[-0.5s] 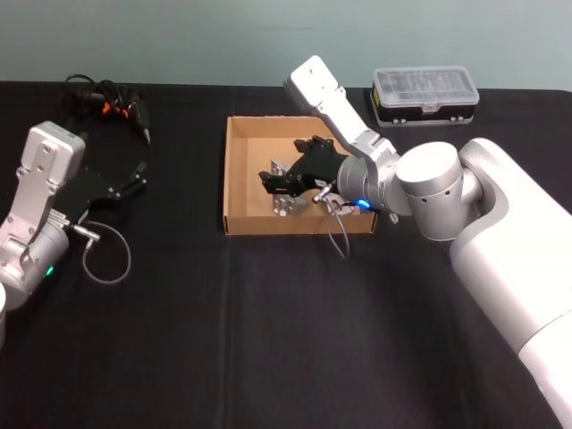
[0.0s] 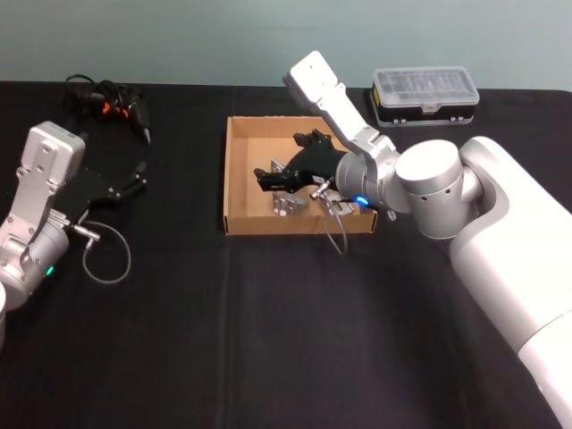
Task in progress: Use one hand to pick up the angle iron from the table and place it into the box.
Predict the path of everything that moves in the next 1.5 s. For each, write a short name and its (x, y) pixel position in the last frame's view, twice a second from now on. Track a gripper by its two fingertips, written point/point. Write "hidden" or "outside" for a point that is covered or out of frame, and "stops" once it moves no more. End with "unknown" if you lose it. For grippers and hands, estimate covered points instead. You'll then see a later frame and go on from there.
robot's right gripper: (259, 174)/(296, 140) (264, 156)/(304, 120) (324, 153)/(367, 121) (375, 160)/(421, 133)

